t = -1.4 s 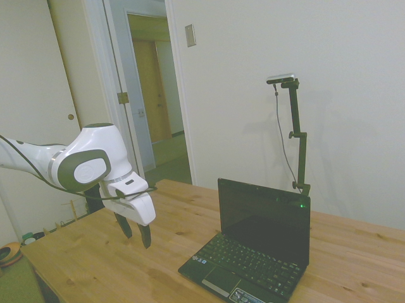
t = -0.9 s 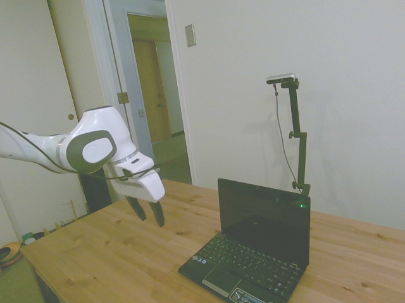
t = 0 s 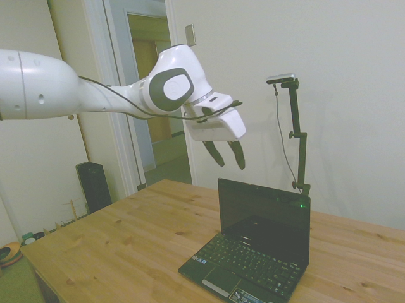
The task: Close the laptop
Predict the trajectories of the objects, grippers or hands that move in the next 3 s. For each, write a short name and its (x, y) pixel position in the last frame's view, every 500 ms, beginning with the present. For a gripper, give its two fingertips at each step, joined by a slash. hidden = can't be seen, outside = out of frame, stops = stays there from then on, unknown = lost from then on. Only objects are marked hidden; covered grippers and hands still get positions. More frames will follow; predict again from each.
black laptop: (253, 243) (253, 243) (253, 243) (253, 243) (252, 245) (247, 255) (243, 268)
robot gripper: (223, 166)/(242, 169) (233, 173)/(251, 175) (244, 180)/(260, 182) (251, 185)/(262, 187) (245, 190)/(248, 191) (216, 211)/(218, 211) (199, 248)/(201, 249)

